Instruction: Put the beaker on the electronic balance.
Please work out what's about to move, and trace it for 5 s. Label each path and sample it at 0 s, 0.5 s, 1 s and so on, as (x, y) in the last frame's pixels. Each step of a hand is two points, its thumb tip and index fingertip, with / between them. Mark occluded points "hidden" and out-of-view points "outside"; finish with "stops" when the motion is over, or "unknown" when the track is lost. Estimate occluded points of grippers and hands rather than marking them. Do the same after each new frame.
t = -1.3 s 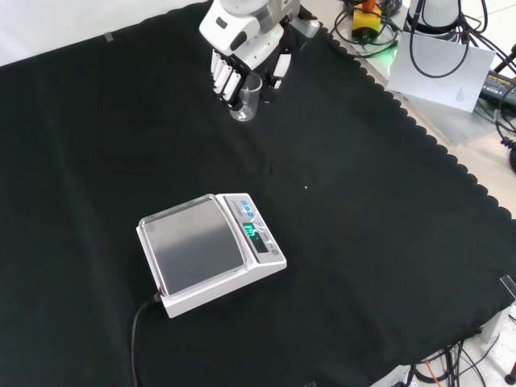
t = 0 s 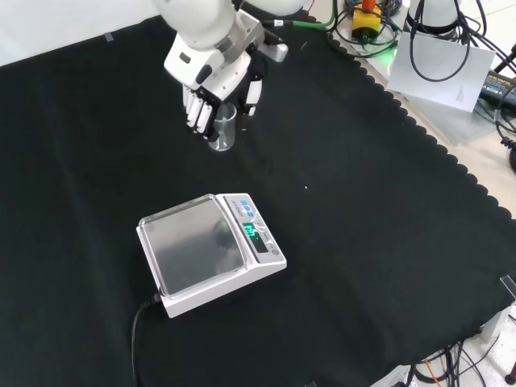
clear glass beaker: (223, 127) (206, 145) (205, 158) (206, 170) (205, 179) (200, 185) (196, 189) (206, 193) (206, 197) (191, 205) (178, 211)
white five-fingered robot hand: (243, 124)/(213, 137) (227, 142)/(196, 156) (224, 156)/(194, 170) (225, 168)/(196, 183) (223, 177)/(195, 193) (218, 182)/(190, 198) (214, 186)/(186, 202) (223, 189)/(198, 207) (224, 193)/(198, 211) (209, 201)/(181, 219) (197, 207)/(168, 226)

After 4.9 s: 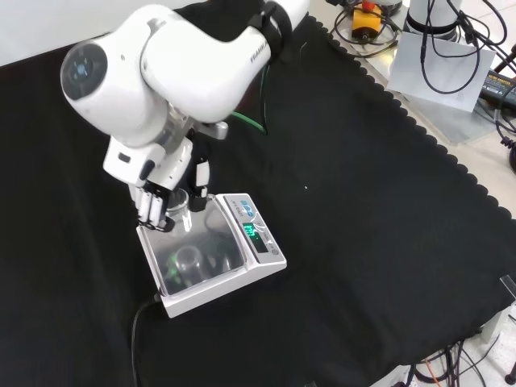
clear glass beaker: (178, 211) (178, 211) (179, 212) (192, 217) (205, 217) stops
white five-fingered robot hand: (197, 207)/(168, 226) (196, 207)/(167, 226) (198, 208)/(169, 227) (210, 215)/(184, 233) (225, 220)/(199, 239) (235, 223)/(194, 251) (237, 216)/(180, 255) (232, 198)/(170, 237) (231, 161)/(190, 185) (231, 124)/(210, 133) (231, 90)/(215, 92)

